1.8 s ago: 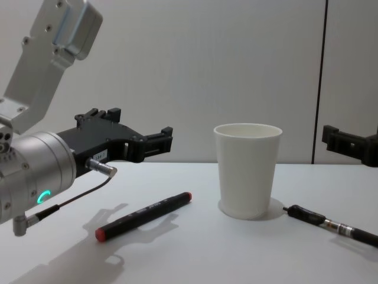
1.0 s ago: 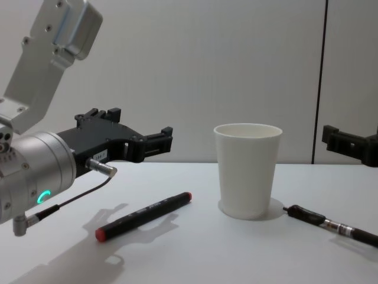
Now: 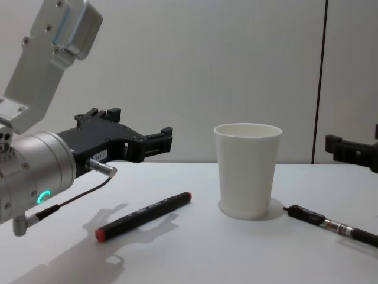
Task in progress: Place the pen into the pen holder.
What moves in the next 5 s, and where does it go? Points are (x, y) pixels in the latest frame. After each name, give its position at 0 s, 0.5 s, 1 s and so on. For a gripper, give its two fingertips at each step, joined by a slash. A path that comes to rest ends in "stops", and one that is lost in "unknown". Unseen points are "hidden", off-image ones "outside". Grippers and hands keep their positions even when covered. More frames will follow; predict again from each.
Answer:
right gripper: (331, 143)/(377, 132) (341, 164)/(377, 149) (348, 185)/(377, 167) (347, 208)/(377, 185) (342, 224)/(374, 200) (332, 229)/(366, 210) (327, 231)/(361, 212) (325, 231)/(359, 212) (324, 231)/(357, 213) (325, 232)/(354, 214) (326, 231)/(352, 215)

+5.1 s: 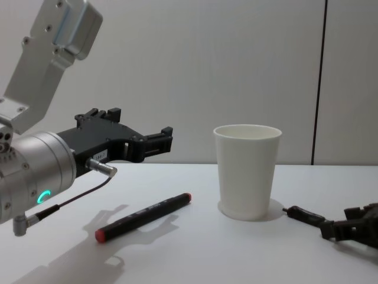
black ballpoint pen: (339, 228) (339, 226) (340, 220) (341, 215) (343, 170) (343, 96) (334, 50) (307, 56) (278, 67) (255, 84) (246, 91)
right gripper: (326, 230)/(351, 215) (329, 224)/(347, 214) (331, 217)/(344, 210) (334, 210)/(341, 206) (334, 164)/(341, 162) (337, 89)/(343, 88) (328, 41)/(335, 40) (301, 48)/(308, 47) (272, 60)/(279, 60) (250, 79)/(258, 77) (241, 85)/(251, 84)

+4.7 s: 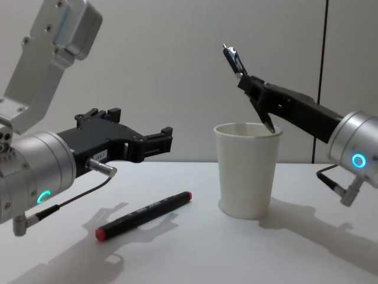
black ballpoint pen: (249, 89) (244, 94) (237, 127) (233, 150) stops
right gripper: (243, 83)/(252, 82) (239, 87)/(250, 86) (230, 87)/(252, 89) (222, 86)/(259, 90) (243, 72)/(285, 82) (273, 56)/(315, 71) (291, 67)/(335, 80) (309, 108)/(358, 111) (327, 132)/(377, 126) stops

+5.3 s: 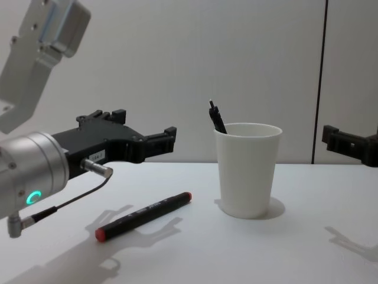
left gripper: (121, 115)/(172, 133) (114, 129)/(161, 146) (109, 147)/(151, 163) (105, 171)/(144, 187) (105, 189)/(142, 206) (105, 201)/(142, 218) (106, 209)/(143, 227) (106, 212)/(142, 230) (107, 213)/(140, 230) (110, 214)/(139, 231) (115, 216)/(140, 231)

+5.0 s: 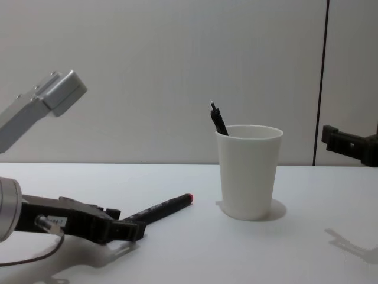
black marker with red ends: (144, 216) (144, 216) (144, 216) (144, 216) (145, 216) (145, 217) (142, 201) (133, 165) (123, 114) (137, 71) (187, 63)
left gripper: (115, 216)/(140, 231) (119, 217)/(141, 230) (120, 217)/(137, 228) (121, 218)/(134, 227) (122, 218)/(134, 227) (123, 219)/(133, 226) (120, 204)/(131, 210) (111, 171)/(123, 176) (99, 123)/(112, 129) (110, 83)/(125, 90) (157, 78)/(170, 85)

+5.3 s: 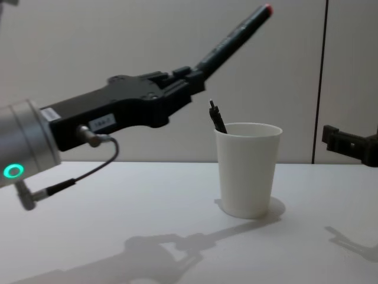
black marker with red ends: (217, 58) (253, 59) (265, 53) (267, 52) stops
left gripper: (185, 74)/(197, 82) (220, 76)/(232, 83) (229, 72)/(241, 79) (231, 71)/(242, 78) stops
right gripper: (328, 133)/(377, 128) (328, 133)/(377, 128) (328, 133)/(377, 128) (329, 118)/(377, 115) (330, 104)/(377, 103) (332, 77)/(372, 91) (332, 48)/(364, 80) (322, 25)/(354, 69) (309, 8)/(339, 58) (302, 0)/(332, 44) (298, 0)/(329, 38)

